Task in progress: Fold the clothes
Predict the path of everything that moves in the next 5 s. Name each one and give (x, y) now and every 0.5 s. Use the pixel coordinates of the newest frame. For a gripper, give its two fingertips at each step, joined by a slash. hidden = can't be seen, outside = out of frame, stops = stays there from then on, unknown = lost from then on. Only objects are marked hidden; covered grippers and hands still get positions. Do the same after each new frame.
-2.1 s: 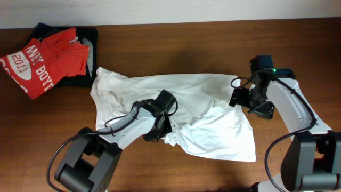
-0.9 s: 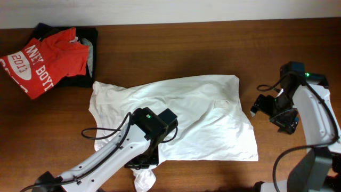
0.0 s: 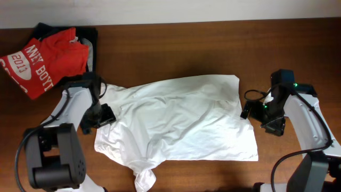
white t-shirt: (176, 122) (175, 122) (152, 127) (152, 127) (152, 127) (158, 124) (172, 117) (175, 116) stops
robot's left gripper: (93, 131)/(110, 124) (102, 128)/(102, 128) (73, 119)/(74, 119) (65, 127)/(86, 112) (65, 127)/(86, 111) (66, 127)/(86, 111) (73, 120)/(95, 107) (81, 132)/(111, 120) (97, 171)/(123, 159) (109, 166)/(134, 156) (115, 175)/(137, 167)
robot's right gripper: (242, 118)/(265, 130) (241, 118)/(265, 129) (234, 113)/(257, 122) (204, 105)/(220, 106) (202, 105)/(214, 107) (228, 61)/(228, 61) (245, 51)/(272, 57) (252, 81)/(283, 91) (246, 114)/(273, 126) (240, 112)/(266, 123) (240, 110)/(266, 121)

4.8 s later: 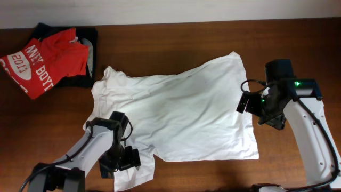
white t-shirt: (175, 116) (175, 116) (175, 116) (175, 116) (181, 115) (186, 114) (190, 114) (190, 114) (190, 114) (191, 113) (192, 113)
robot's left gripper: (114, 176)/(137, 168) (115, 176)/(131, 171) (117, 169)/(132, 164) (116, 166)/(137, 160) (116, 165)/(138, 160) (116, 165)/(138, 159) (125, 167)/(149, 167) (128, 174)/(129, 174) (119, 167)/(135, 165) (131, 170)/(131, 170) (136, 146)/(136, 146)
robot's right gripper: (240, 110)/(266, 121) (246, 111)/(271, 125) (257, 113)/(280, 132) (247, 144)/(267, 165) (245, 147)/(257, 163) (253, 145)/(253, 146) (272, 132)/(273, 134) (272, 134)/(273, 136) (271, 134)/(273, 136) (271, 135)/(273, 137) (281, 130)/(283, 132)

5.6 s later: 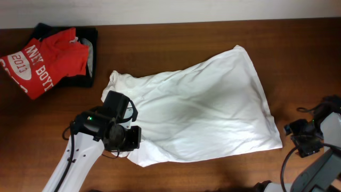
white t-shirt: (193, 111) (193, 111) (194, 108) (196, 101) (195, 98) (194, 97) (193, 97) (192, 97) (183, 101) (169, 108) (169, 108)
robot's left gripper: (137, 144)/(137, 144) (137, 144)/(137, 144) (138, 144)/(138, 144) (132, 126)/(132, 126) (115, 110)/(115, 110) (113, 109)/(114, 108) (116, 116)/(127, 112) (136, 131)/(136, 131) (113, 137)/(113, 137) (90, 132)/(90, 132) (90, 133)/(90, 133)
robot's right gripper: (287, 136)/(297, 153) (271, 140)/(279, 152) (274, 148)/(274, 149) (285, 128)/(285, 129) (269, 92)/(270, 92) (261, 82)/(265, 87) (265, 80)/(279, 91) (250, 96)/(253, 98) (247, 97)/(254, 100) (241, 107)/(249, 111) (237, 102)/(245, 105)

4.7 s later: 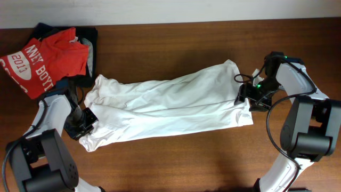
white t-shirt: (169, 108) (169, 107) (169, 106) (170, 106) (178, 107) (184, 109) (185, 109) (171, 112) (166, 113) stops
robot's left gripper: (90, 132)/(90, 132) (90, 133)/(90, 133) (90, 133)/(90, 133) (89, 132)/(89, 132) (88, 131)/(88, 131) (119, 121)/(119, 121) (137, 131)/(137, 131) (114, 129)/(114, 129) (109, 129)/(109, 129) stops
robot's right gripper: (235, 104)/(249, 110) (240, 101)/(242, 101) (235, 81)/(255, 90) (233, 115)/(233, 115) (252, 125)/(252, 125) (254, 125)/(254, 125) (253, 123)/(254, 124) (252, 123)/(256, 124) (237, 124)/(237, 125) (229, 137)/(231, 137) (248, 140)/(248, 140)

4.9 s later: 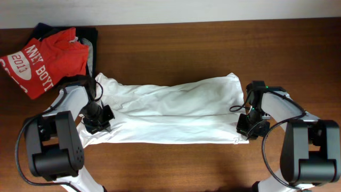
robot's left gripper: (109, 130)/(109, 130) (93, 120)/(105, 114) (118, 100)/(135, 95) (114, 101)/(131, 98) (119, 103)/(129, 103) (122, 103)/(122, 103) (122, 104)/(122, 104) (122, 103)/(122, 103) (122, 103)/(122, 103) (119, 97)/(119, 97) (115, 111)/(115, 111)
robot's right gripper: (247, 140)/(247, 140) (242, 115)/(265, 124) (240, 115)/(263, 123) (239, 116)/(262, 124) (239, 116)/(262, 124) (240, 116)/(261, 123) (234, 68)/(257, 76) (221, 73)/(242, 77) (223, 77)/(233, 79) (234, 75)/(235, 75) (238, 92)/(239, 92)

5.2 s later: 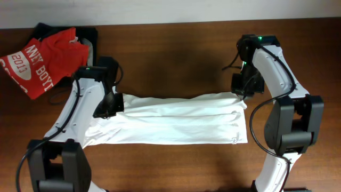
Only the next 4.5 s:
robot's left gripper: (111, 115)/(111, 115) (107, 135)/(111, 134) (114, 113)/(114, 113) (117, 122)/(117, 122) (95, 129)/(95, 129) (81, 124)/(102, 114) stops
robot's right gripper: (243, 100)/(243, 100) (243, 109)/(246, 109) (235, 107)/(245, 109) (222, 120)/(225, 121) (238, 110)/(242, 111) (248, 107)/(270, 118) (230, 125)/(235, 128) (256, 112)/(257, 112) (211, 122)/(213, 123) (198, 118)/(225, 120)

